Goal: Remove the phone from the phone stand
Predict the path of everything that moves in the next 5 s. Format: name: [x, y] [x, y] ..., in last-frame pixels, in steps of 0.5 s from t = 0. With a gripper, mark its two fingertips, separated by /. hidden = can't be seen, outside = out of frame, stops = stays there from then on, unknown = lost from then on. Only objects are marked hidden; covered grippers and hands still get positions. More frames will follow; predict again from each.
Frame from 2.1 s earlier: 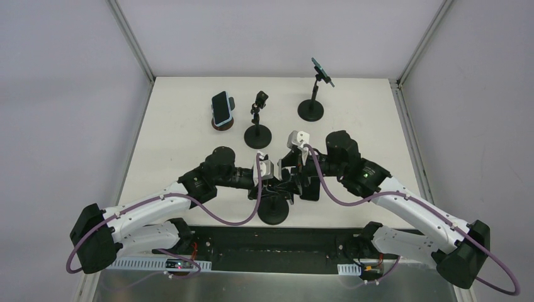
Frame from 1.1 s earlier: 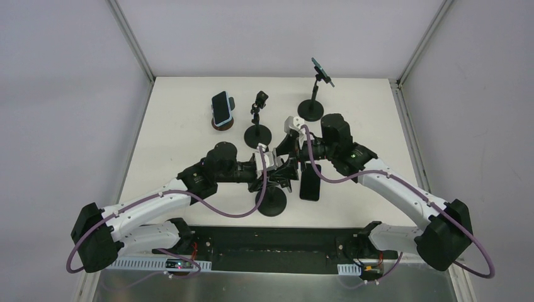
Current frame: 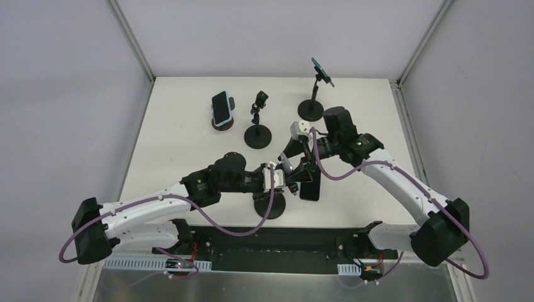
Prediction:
black phone stand with wide clamp: [273, 195] [274, 197] [274, 200] [274, 204] [275, 204] [263, 189] [251, 183] [248, 182] stops
silver-backed phone: [289, 174] [291, 178] [292, 183] [293, 188] [298, 189] [305, 177] [334, 167] [339, 162] [343, 158] [341, 163] [343, 180]
robot's left gripper: [285, 187]/[286, 195] [287, 190]/[286, 198] [287, 197]/[286, 205] [285, 196]/[284, 203] [281, 191]/[281, 198] [266, 172]/[267, 179] [252, 167]/[255, 173] [245, 166]/[249, 173] stops
robot's right gripper: [283, 178]/[279, 159] [285, 183]/[281, 164] [288, 190]/[283, 171] [289, 195]/[284, 175] [293, 198]/[289, 175] [295, 175]/[306, 162] [332, 165]/[349, 169] [344, 160]/[345, 161] [344, 157]/[345, 157] [342, 163]/[343, 163] [345, 181]/[346, 182]

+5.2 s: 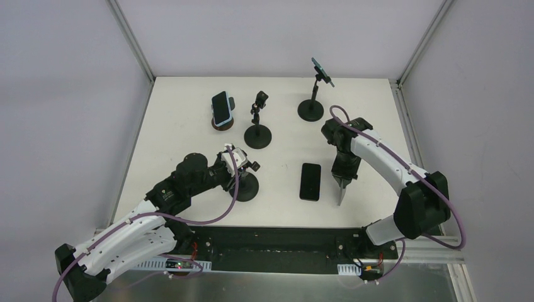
black phone stand with wide clamp: [244, 180] [244, 180] [244, 180] [244, 180] [244, 180] [244, 180] [244, 180] [224, 161] [205, 150] [198, 146] [198, 146]
silver-backed phone: [343, 186] [335, 201] [336, 198] [338, 192] [336, 186] [333, 181] stops
robot's left gripper: [244, 164]/[247, 170] [244, 164]/[247, 170] [244, 164]/[247, 170] [244, 164]/[247, 170] [244, 164]/[247, 170] [243, 164]/[247, 169] [243, 164]/[247, 169] [227, 144]/[232, 147] [188, 127]/[203, 130] [171, 127]/[199, 128] [165, 148]/[193, 146]
robot's right gripper: [343, 186]/[344, 186] [335, 196]/[336, 196] [337, 193]/[338, 193] [335, 182]/[339, 183] [334, 178]/[339, 179] [323, 173]/[335, 173] [323, 173]/[337, 173] [317, 165]/[334, 168] [318, 159]/[336, 164] [324, 133]/[343, 139] [327, 108]/[343, 117]

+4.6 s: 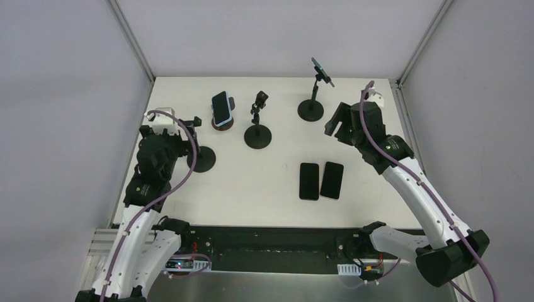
tall black phone stand: [313, 98] [313, 98] [313, 98] [313, 96] [309, 98] [296, 112] [281, 156] [273, 175] [267, 181] [261, 187] [256, 192]
teal phone: [322, 71] [322, 71] [322, 71] hidden hidden hidden hidden hidden hidden hidden [276, 164]
robot's left gripper: [166, 132]/[194, 132] [172, 155]/[199, 155] [182, 165]/[206, 165] [184, 165]/[208, 166] [184, 165]/[208, 166] [185, 165]/[209, 166] [189, 166]/[212, 167] [211, 158]/[230, 168] [257, 166]/[268, 190] [265, 156]/[275, 175] [270, 161]/[277, 176]
robot's right gripper: [327, 125]/[346, 132] [322, 97]/[337, 105] [312, 80]/[329, 78] [318, 75]/[325, 71] [323, 71]/[324, 71] [314, 81]/[315, 81] [292, 135]/[293, 134] [282, 153]/[282, 152] [283, 159]/[284, 159] [282, 166]/[283, 166] [280, 169]/[281, 169]

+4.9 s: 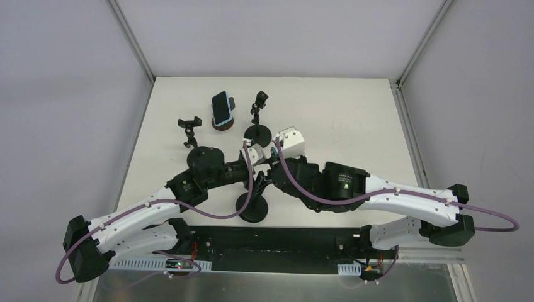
tall black phone stand: [256, 192] [256, 193] [256, 195] [256, 197] [256, 198] [257, 200] [257, 201] [257, 203] [257, 204] stops
teal phone: [276, 164] [275, 166] [275, 169] [274, 171] [273, 174] [272, 177] [272, 179] [271, 182] [270, 185] [269, 187] [268, 190]
robot's left gripper: [269, 160]/[277, 177] [270, 165]/[276, 177] [266, 172]/[269, 177] [264, 174]/[266, 180] [264, 174]/[266, 179] [267, 187]/[268, 192] [268, 196]/[267, 202] [268, 196]/[268, 202] [267, 195]/[267, 202] stops
robot's right gripper: [280, 169]/[281, 168] [279, 171]/[280, 171] [264, 172]/[292, 161] [274, 185]/[297, 168] [276, 197]/[294, 176] [283, 209]/[290, 186] [273, 200]/[274, 177] [269, 202]/[270, 175] [260, 210]/[260, 182] [254, 199]/[258, 177] [256, 201]/[260, 178]

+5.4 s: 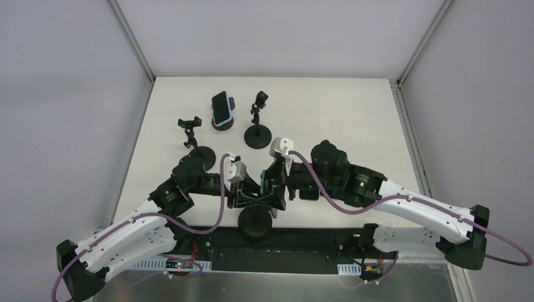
tall black phone stand: [257, 209] [261, 208] [265, 209] [269, 212] [275, 216] [277, 217] [274, 215] [271, 212] [269, 209] [266, 206] [263, 203]
teal phone: [268, 192] [270, 189] [274, 187] [278, 192] [280, 193] [276, 185] [275, 185] [274, 184] [273, 183] stops
robot's left gripper: [266, 192]/[266, 199] [271, 194]/[271, 200] [274, 196]/[275, 202] [276, 198]/[277, 204] [276, 222]/[276, 223] [274, 221]/[274, 221] [261, 177]/[268, 207] [254, 168]/[268, 192] [258, 172]/[270, 193] [259, 169]/[271, 185] [265, 178]/[267, 182]
robot's right gripper: [256, 201]/[260, 179] [259, 195]/[263, 174] [265, 193]/[266, 172] [270, 192]/[270, 173] [273, 180]/[273, 176] [270, 175]/[270, 174] [276, 168]/[277, 168] [272, 169]/[272, 168] [273, 159]/[273, 159] [268, 166]/[268, 165] [266, 167]/[267, 167]

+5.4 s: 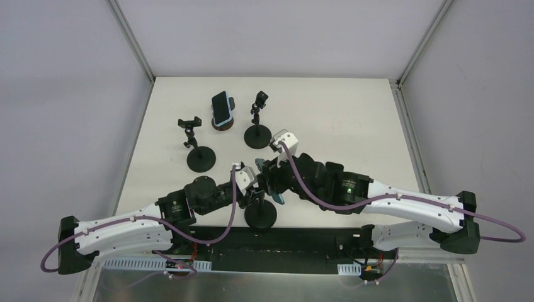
teal phone: [270, 181] [270, 182] [270, 184] [270, 185] [270, 186] [270, 188] [270, 189] [270, 190] stops
robot's left gripper: [263, 178]/[267, 184] [259, 184]/[262, 191] [266, 200]/[266, 209] [266, 205]/[266, 213] [266, 204]/[266, 212] [266, 205]/[266, 213] [266, 207]/[265, 215] [265, 204]/[264, 211] [265, 200]/[265, 208] [270, 200]/[269, 207] [270, 199]/[270, 207]
robot's right gripper: [255, 177]/[268, 168] [264, 182]/[281, 164] [268, 194]/[274, 181] [264, 196]/[269, 185] [262, 198]/[264, 190] [259, 200]/[259, 194] [260, 206]/[260, 196] [259, 213]/[262, 193] [260, 213]/[264, 189] stops

